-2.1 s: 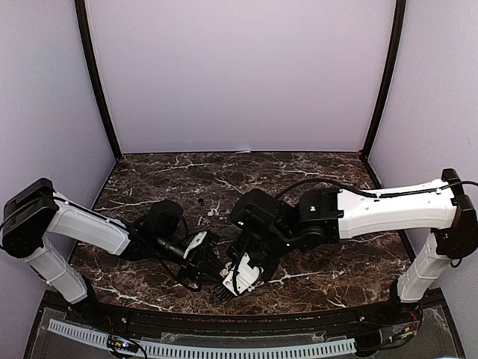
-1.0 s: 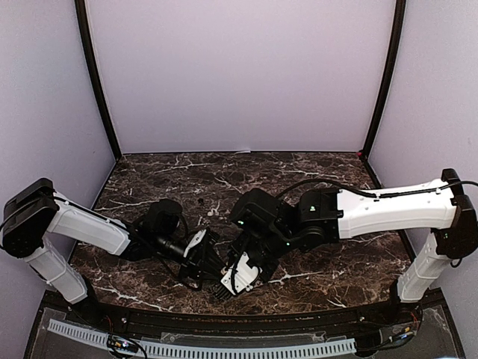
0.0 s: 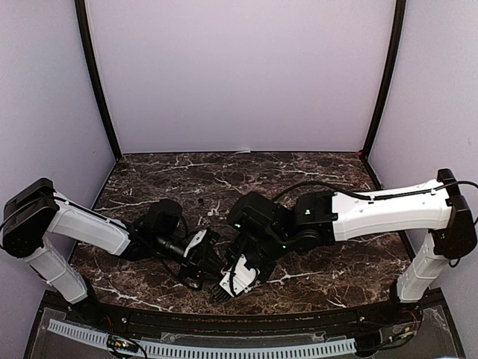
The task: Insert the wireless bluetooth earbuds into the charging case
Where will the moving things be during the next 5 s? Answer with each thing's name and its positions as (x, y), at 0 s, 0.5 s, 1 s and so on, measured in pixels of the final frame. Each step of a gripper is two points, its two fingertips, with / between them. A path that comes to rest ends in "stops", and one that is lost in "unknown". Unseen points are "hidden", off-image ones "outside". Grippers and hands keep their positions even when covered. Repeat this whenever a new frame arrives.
beige charging case: (226, 270) (226, 270) (228, 268) hidden hidden hidden hidden (230, 263) (230, 260) (231, 257) (224, 245)
robot's left gripper: (228, 272)/(225, 279) (229, 272)/(226, 278) (229, 270)/(226, 277) (229, 264)/(227, 271) (229, 261)/(227, 269) (228, 261)/(227, 268) (228, 261)/(227, 268) (227, 261)/(225, 269) (227, 259)/(226, 266) (228, 255)/(227, 263) (224, 252)/(223, 259)
robot's right gripper: (229, 274)/(227, 271) (231, 273)/(229, 270) (237, 274)/(234, 271) (237, 268)/(235, 265) (240, 268)/(239, 264) (242, 265)/(241, 262) (243, 265)/(242, 262) (240, 266)/(239, 263) (238, 267)/(237, 258) (239, 265)/(237, 251) (247, 239)/(248, 221)

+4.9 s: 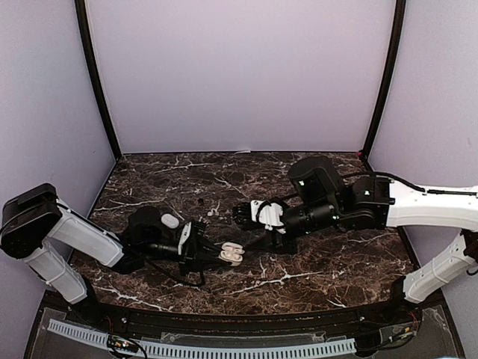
beige charging case: (232, 254) (204, 221) (180, 198) (177, 201) (176, 204) (176, 205) (178, 208) (188, 219) (181, 212) (177, 207) (176, 207)
robot's left gripper: (226, 255)/(225, 262) (200, 222)/(203, 227) (177, 203)/(181, 206) (173, 208)/(178, 211) (172, 210)/(176, 213) (172, 210)/(176, 213) (174, 212)/(178, 216) (185, 225)/(188, 229) (178, 214)/(181, 218) (174, 212)/(178, 216) (173, 212)/(177, 216)
robot's right gripper: (244, 249)/(243, 230) (250, 213)/(257, 205) (227, 213)/(238, 207) (205, 214)/(222, 208) (207, 214)/(219, 210) (209, 215)/(216, 212) (239, 237)/(243, 235) (264, 260)/(270, 254) (223, 239)/(241, 229) (203, 226)/(219, 220) (212, 212)/(220, 210)

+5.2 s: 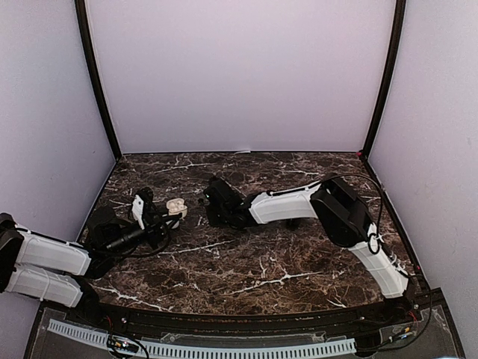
beige charging case: (176, 207) (178, 210) (185, 220) (189, 222) (191, 224) (191, 223) (191, 222) (191, 222) (192, 223) (196, 229) (205, 237)
white earbud: hidden hidden (259, 265) (260, 267) (261, 267) (260, 267) (259, 268) (258, 268) hidden hidden (262, 254)
robot's left gripper: (173, 212)/(177, 216) (175, 215)/(178, 219) (181, 225)/(184, 229) (184, 227)/(187, 231) (186, 228)/(188, 233) (186, 227)/(188, 232) (186, 226)/(188, 231) (186, 226)/(188, 231) (187, 227)/(189, 232) (192, 233)/(193, 238) (201, 240)/(201, 246)
robot's right gripper: (214, 212)/(219, 210) (236, 238)/(240, 236) (257, 270)/(260, 265) (260, 273)/(266, 263) (262, 279)/(268, 269) (257, 277)/(264, 268) (255, 277)/(261, 267) (252, 274)/(257, 266) (262, 261)/(265, 258) (266, 257)/(268, 254) (265, 253)/(267, 250)

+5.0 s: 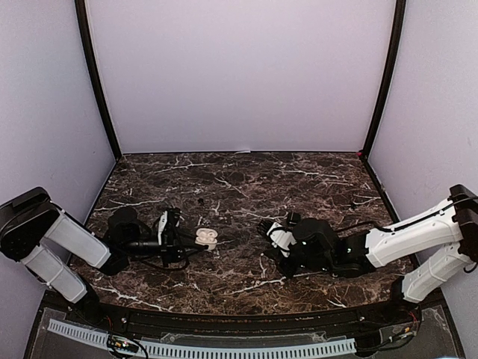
beige charging case: (206, 238) (217, 247) (219, 250) (219, 251) (219, 251) hidden hidden (221, 265) (221, 265) (218, 262) (215, 259)
white earbud: (262, 254) (241, 244) hidden hidden hidden hidden hidden hidden hidden (221, 264) (219, 263)
robot's left gripper: (201, 241)/(202, 247) (213, 250)/(213, 256) (215, 251)/(215, 257) (216, 251)/(216, 257) (216, 252)/(216, 258) (217, 255)/(216, 261) (217, 260)/(216, 266) (217, 264)/(216, 270) (218, 263)/(216, 269) (215, 261)/(214, 268) (210, 260)/(209, 268)
robot's right gripper: (265, 252)/(267, 249) (244, 242)/(246, 239) (224, 244)/(225, 241) (219, 247)/(220, 244) (217, 246)/(218, 243) (216, 251)/(216, 247) (214, 258)/(214, 255) (214, 263)/(214, 255) (211, 261)/(212, 251) (225, 239)/(228, 229) (233, 246)/(233, 246)

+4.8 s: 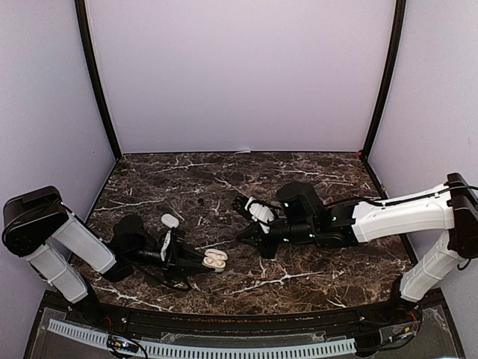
beige charging case: (215, 260) (216, 259) (200, 234) (168, 201) (152, 216) (143, 226) stops
robot's left gripper: (210, 261)/(209, 268) (211, 260)/(210, 267) (203, 234)/(204, 240) (149, 202)/(154, 200) (135, 223)/(139, 220) (141, 228)/(144, 225) (129, 233)/(142, 219) (144, 219)/(157, 211) (165, 212)/(174, 210) (171, 213)/(179, 212) (177, 217)/(184, 217)
robot's right gripper: (237, 239)/(237, 239) (222, 256)/(222, 256) (237, 229)/(237, 229) (281, 201)/(282, 201) (307, 199)/(307, 199) (306, 205)/(310, 204) (303, 207)/(313, 205) (289, 204)/(305, 200) (284, 207)/(300, 207) (283, 217)/(297, 218) (287, 224)/(299, 225)

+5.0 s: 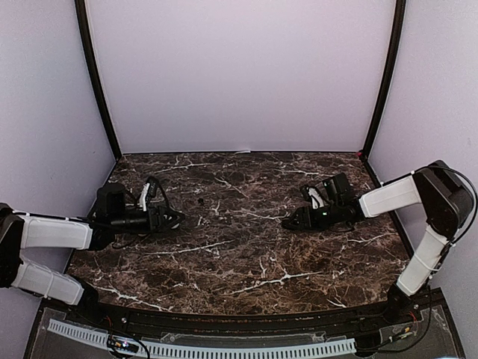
black charging case: (289, 224) (290, 224) (289, 224) (286, 227) (284, 230) (284, 230) (283, 230) (262, 232) (241, 234) (227, 239) (225, 240)
robot's left gripper: (176, 217)/(184, 217) (183, 220)/(191, 221) (189, 218)/(196, 220) (190, 218)/(197, 221) (191, 221)/(198, 224) (193, 221)/(199, 225) (193, 222)/(200, 226) (199, 225)/(203, 228) (215, 236)/(216, 240) (221, 239)/(220, 242) (221, 241)/(221, 243)
robot's right gripper: (287, 224)/(299, 225) (287, 221)/(302, 217) (280, 218)/(292, 216) (280, 224)/(291, 222) (277, 231)/(289, 223) (277, 235)/(289, 225) (280, 234)/(289, 225) (266, 234)/(273, 223) (241, 244)/(248, 229) (227, 245)/(233, 230) (222, 245)/(228, 231)

